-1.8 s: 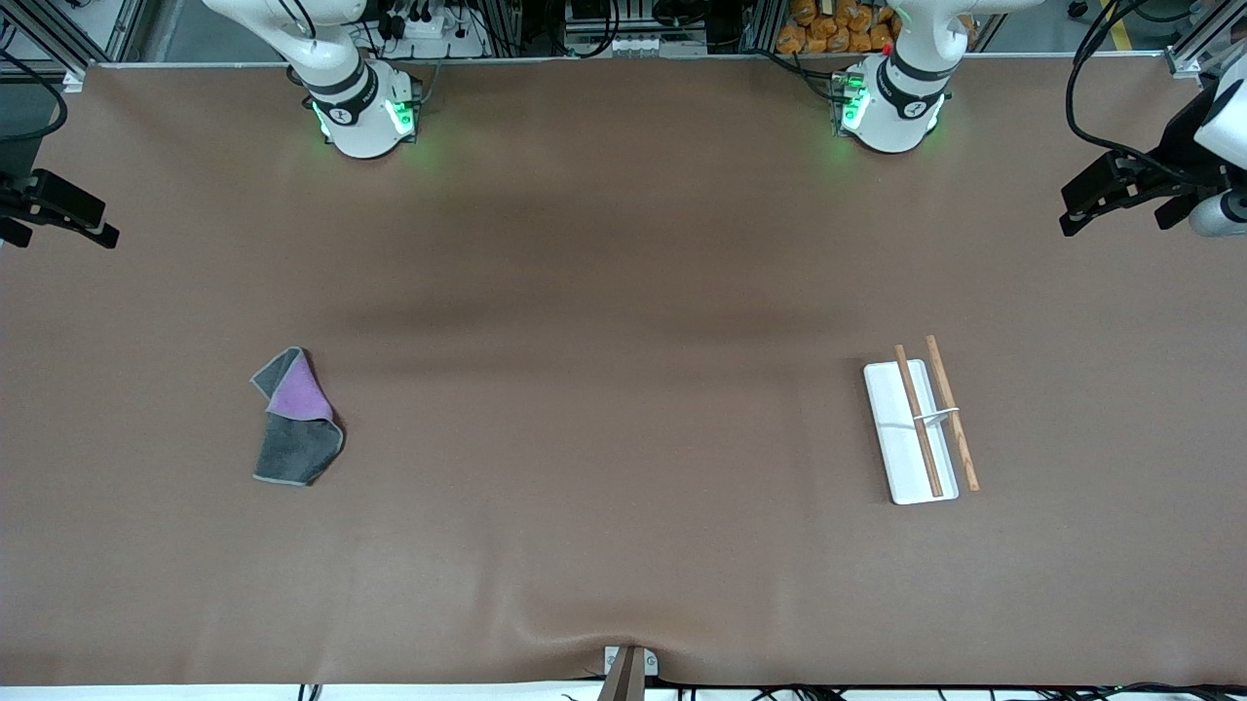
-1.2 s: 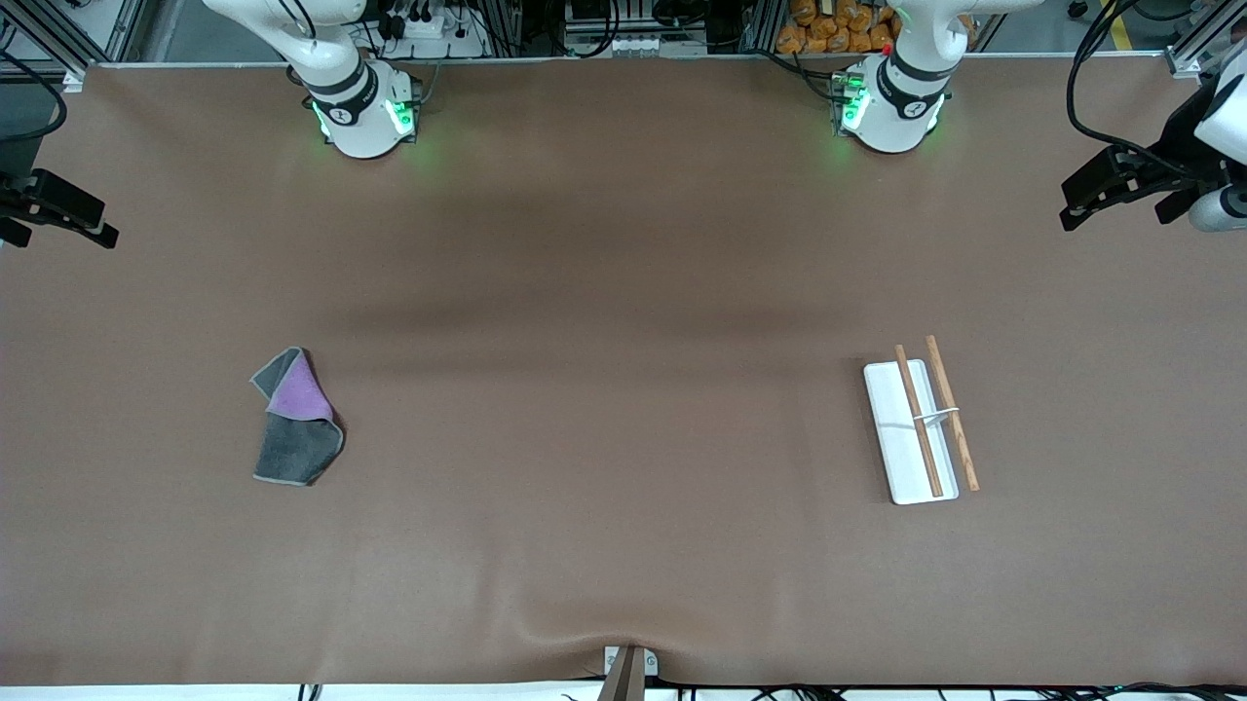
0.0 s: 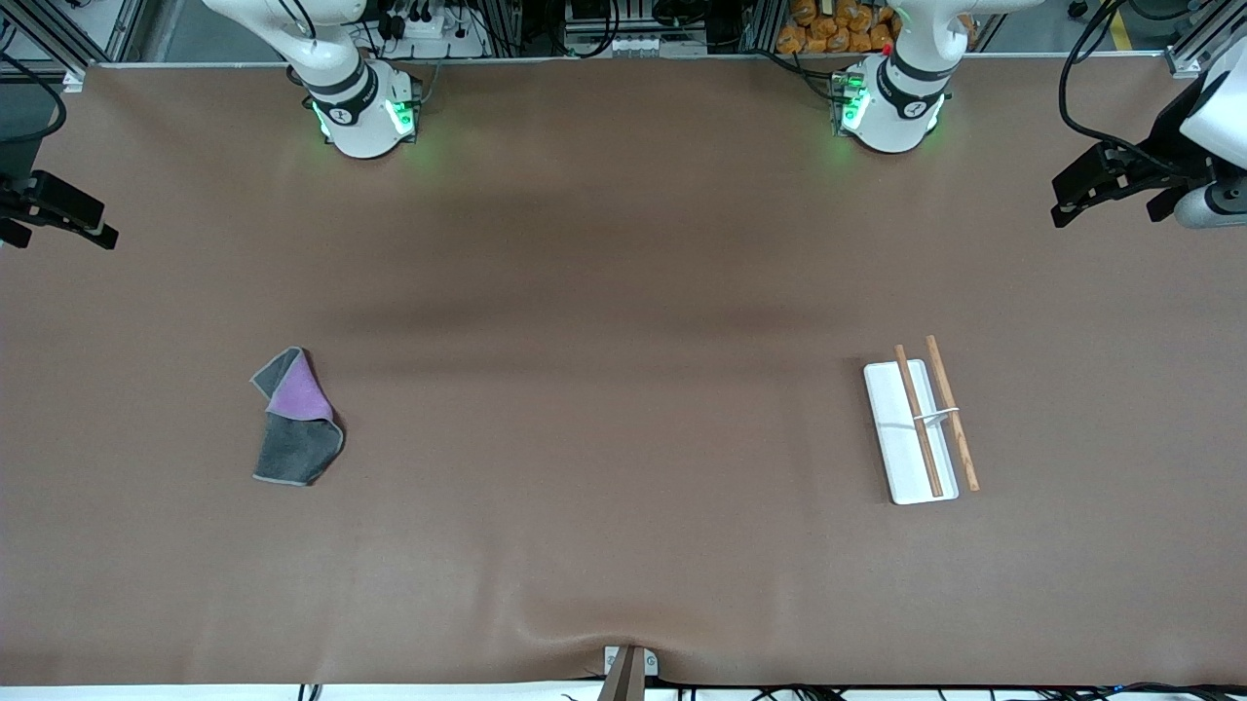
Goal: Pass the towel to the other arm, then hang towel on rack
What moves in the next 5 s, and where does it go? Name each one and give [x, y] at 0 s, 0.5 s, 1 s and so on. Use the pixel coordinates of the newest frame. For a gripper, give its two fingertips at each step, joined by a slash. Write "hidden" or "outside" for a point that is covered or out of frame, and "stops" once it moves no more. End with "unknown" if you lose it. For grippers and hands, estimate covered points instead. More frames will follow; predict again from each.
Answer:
grey and purple towel: [298, 417] [298, 417] [298, 417] [298, 417] [298, 417] [298, 417] [301, 421] [327, 427] [391, 423] [472, 409] [550, 388]
robot's left gripper: [1058, 221]/[1145, 215] [1058, 221]/[1146, 215] [1059, 222]/[1146, 215] [1060, 222]/[1147, 216] [1060, 222]/[1146, 216] [1060, 223]/[1147, 216] [1062, 223]/[1149, 216] [1064, 223]/[1151, 216] [1064, 224]/[1151, 216] [1039, 245]/[1122, 239] [999, 264]/[1078, 257]
robot's right gripper: [33, 241]/[113, 242] [55, 274]/[130, 277] [127, 360]/[190, 364] [195, 403]/[249, 408] [245, 400]/[293, 404] [262, 399]/[306, 401] [293, 407]/[301, 407] [323, 413]/[326, 413] [391, 419]/[392, 420] [481, 402]/[483, 402] [544, 389]/[546, 390]

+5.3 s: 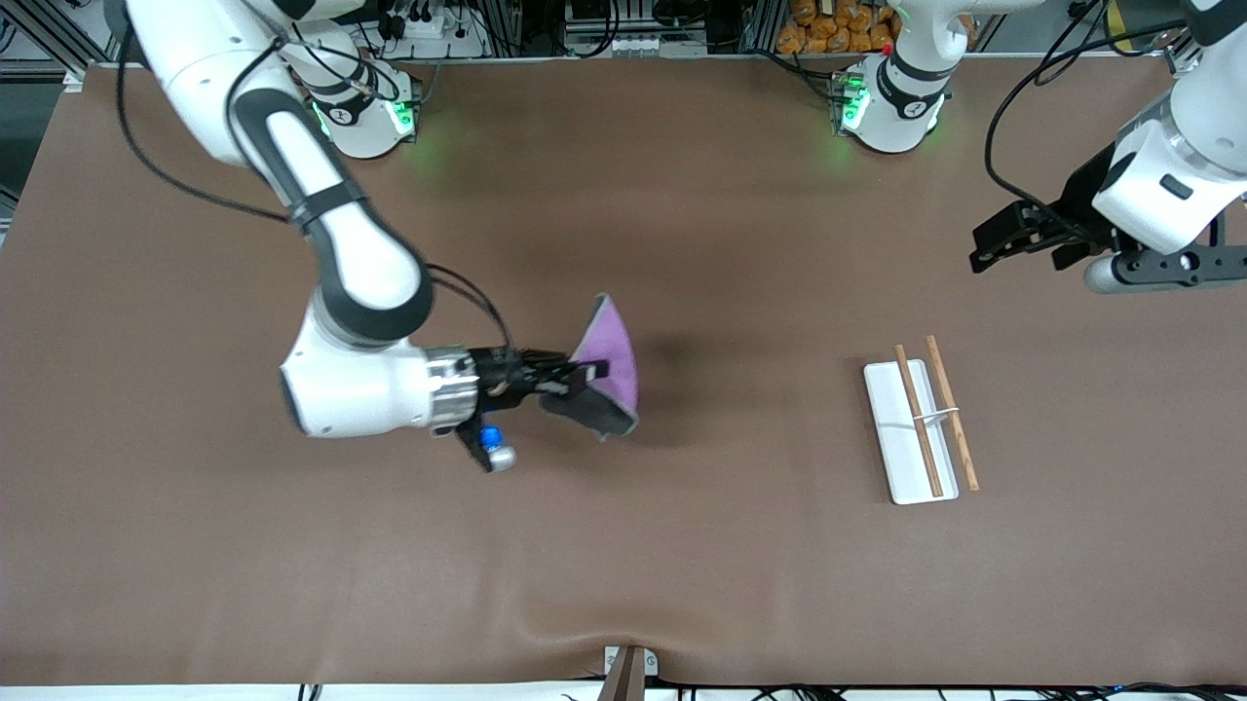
grey and purple towel: [600, 374] [695, 334] [710, 332] [717, 323] [727, 322] [729, 323] [729, 323] [736, 337] [748, 358] [793, 368] [876, 376]
robot's left gripper: [976, 266]/[1051, 263] [900, 329]/[961, 325] [790, 350]/[841, 327] [756, 391]/[796, 358] [730, 417]/[763, 378] [716, 415]/[747, 375] [709, 386]/[729, 363] [726, 371]/[728, 369] [746, 369]/[747, 368] [808, 380]/[809, 379] [883, 383]/[884, 382]
robot's right gripper: [603, 365]/[606, 367] [712, 313]/[715, 314] [723, 321]/[726, 322] [730, 311]/[733, 313] [745, 307]/[749, 308] [745, 308]/[748, 309] [744, 309]/[747, 310] [744, 309]/[747, 311] [730, 312]/[751, 320] [667, 342]/[713, 363] [533, 370]/[593, 382]

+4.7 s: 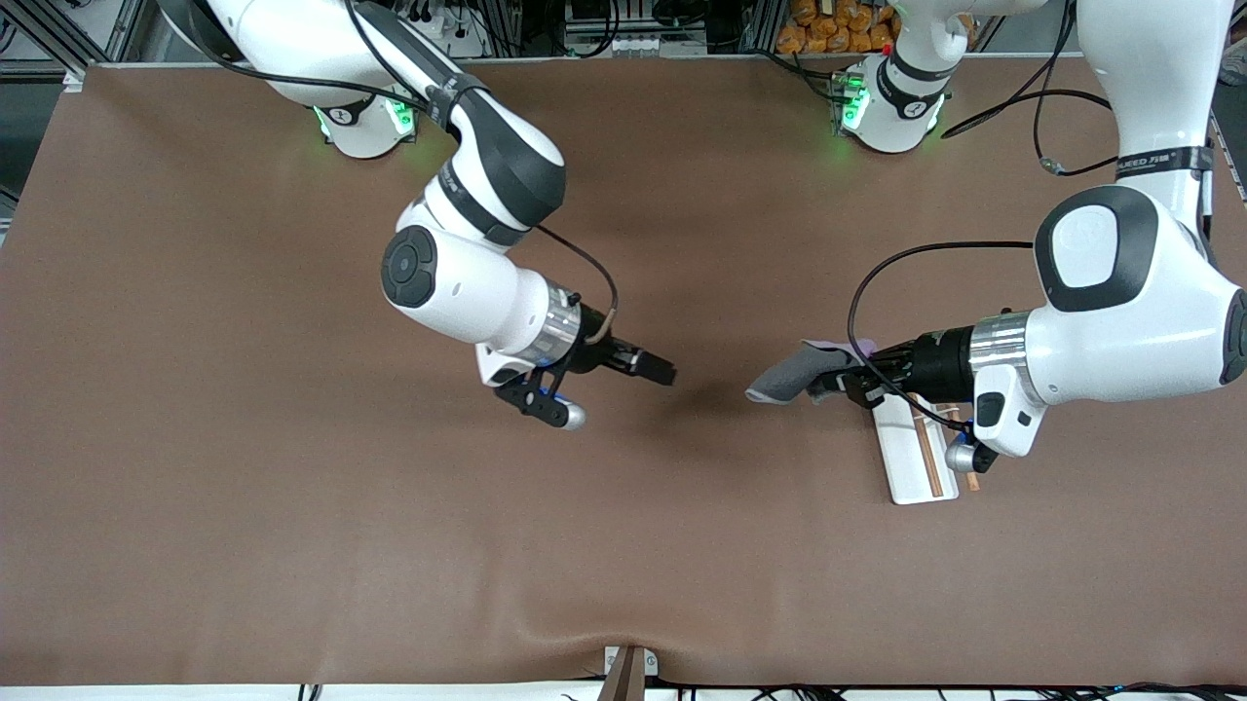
grey and purple towel: [814, 370] [913, 380] [976, 384] [975, 392] [957, 403] [944, 411] [930, 418] stops
robot's left gripper: [826, 380]/[826, 380] [919, 386]/[921, 385] [998, 387]/[999, 387] [983, 392]/[985, 392] [968, 410]/[970, 410] [941, 431]/[942, 431] [927, 437]/[933, 436] [920, 444]/[963, 434] [965, 437]/[1025, 429] [1024, 393]/[1097, 386] [1051, 314]/[1133, 309]
robot's right gripper: [617, 359]/[668, 377] [490, 376]/[552, 383] [335, 385]/[404, 383] [172, 339]/[252, 335] [32, 257]/[122, 256] outside/[74, 207] [11, 197]/[90, 208] stops

